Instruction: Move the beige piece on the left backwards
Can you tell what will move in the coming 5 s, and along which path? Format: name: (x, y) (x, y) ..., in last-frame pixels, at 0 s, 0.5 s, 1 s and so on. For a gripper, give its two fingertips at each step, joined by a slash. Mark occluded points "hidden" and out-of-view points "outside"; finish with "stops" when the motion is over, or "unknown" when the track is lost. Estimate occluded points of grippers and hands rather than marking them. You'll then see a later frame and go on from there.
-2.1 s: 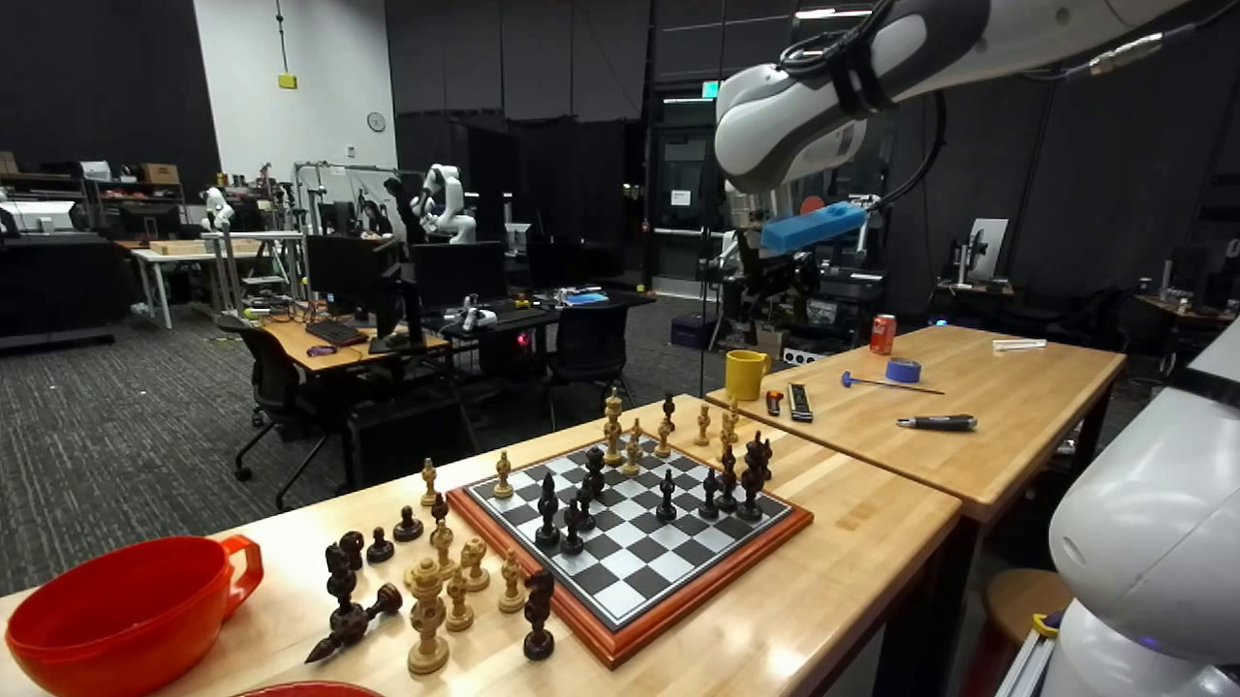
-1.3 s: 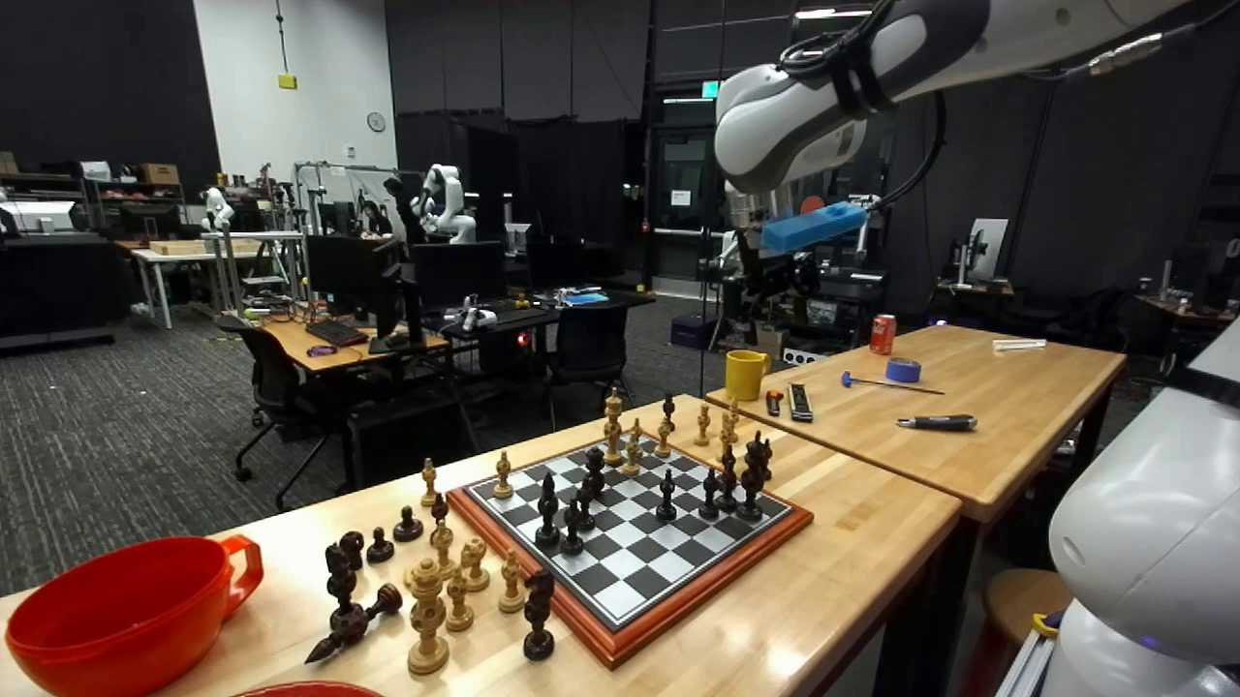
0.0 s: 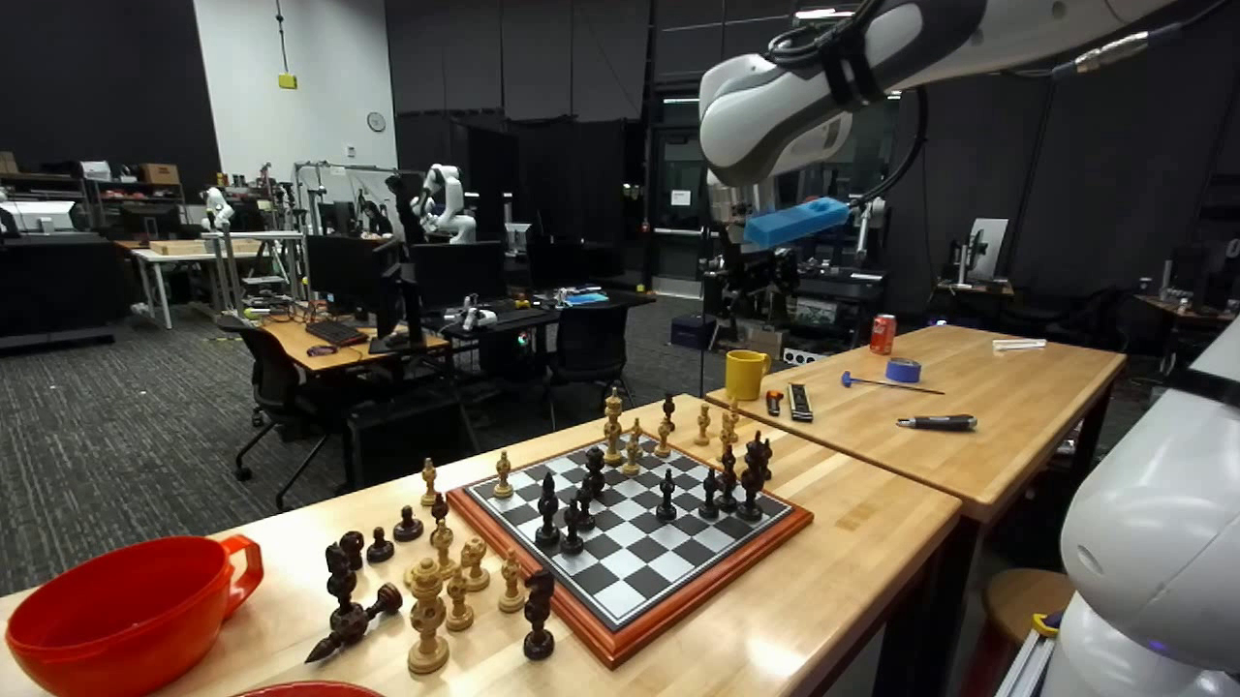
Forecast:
gripper: (780, 321)/(734, 341) (730, 314)/(684, 332) (686, 322)/(641, 340) (665, 335)/(620, 353) (657, 347)/(613, 365) (651, 360)/(607, 376) (649, 378)/(604, 393) (650, 386)/(606, 401) (670, 377)/(628, 392) (668, 371)/(627, 387) (626, 358)/(584, 378)

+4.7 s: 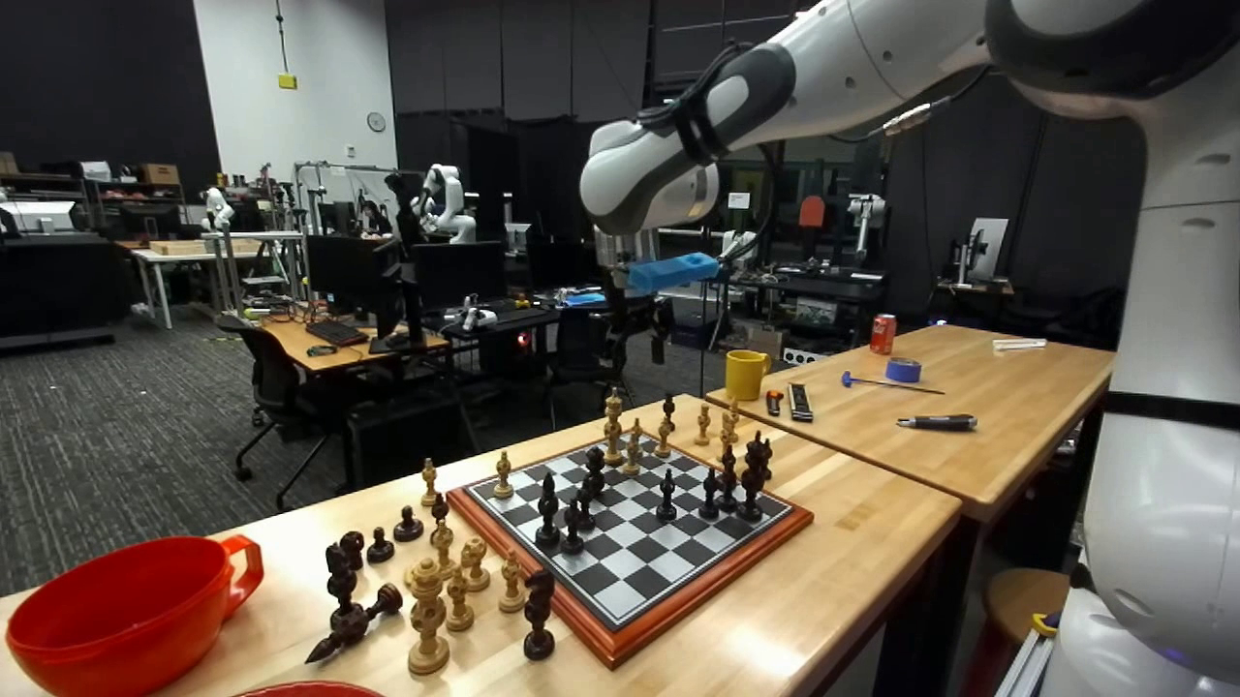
gripper: (658, 364)/(617, 381) (603, 362)/(560, 383) (582, 366)/(537, 388) (555, 374)/(510, 397) (529, 398)/(486, 423) (524, 418)/(481, 443) (522, 433)/(479, 456) (524, 445)/(482, 465) (512, 456)/(494, 465) (504, 458)/(498, 461) (514, 445)/(509, 448)

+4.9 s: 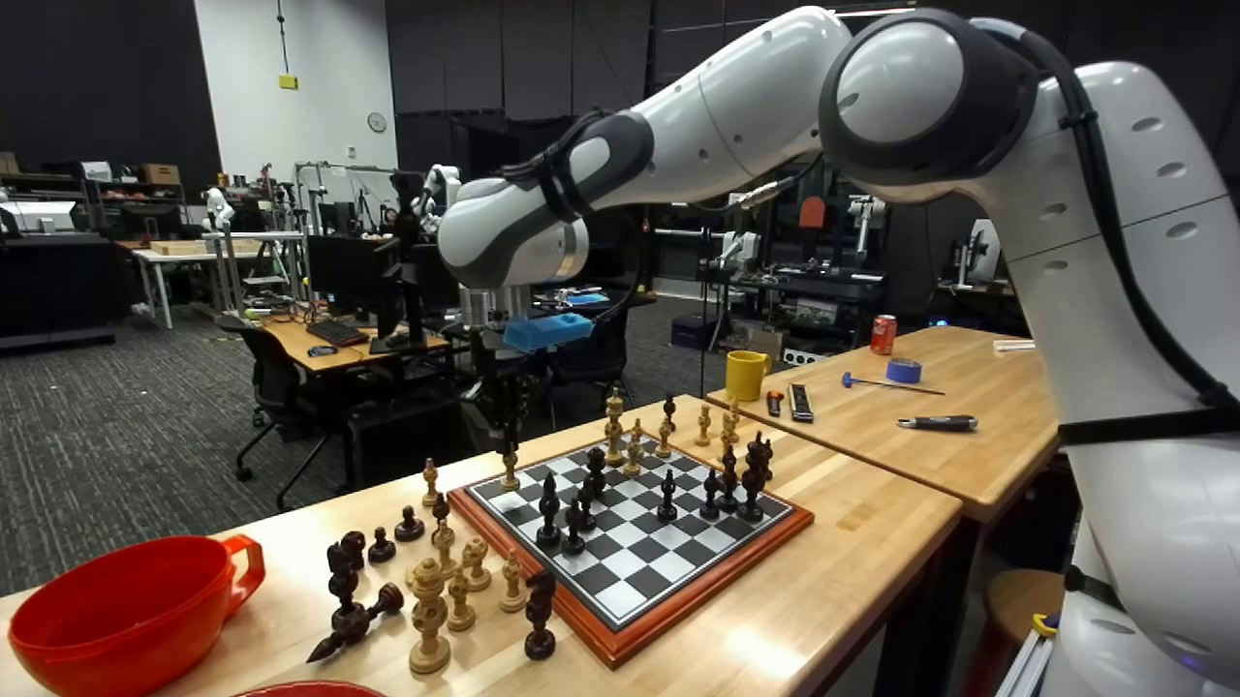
beige chess pawn: (510, 467) (529, 462) (533, 482) (533, 498) (535, 508) stops
gripper: (512, 449)/(506, 451) (531, 442)/(526, 445) (535, 464)/(529, 467) (533, 482)/(528, 486) (535, 485)/(529, 488) (545, 491)/(539, 494) (547, 493)/(542, 496) (542, 490)/(536, 493) (540, 488)/(534, 491) (543, 472)/(519, 486) (562, 395)/(518, 413)

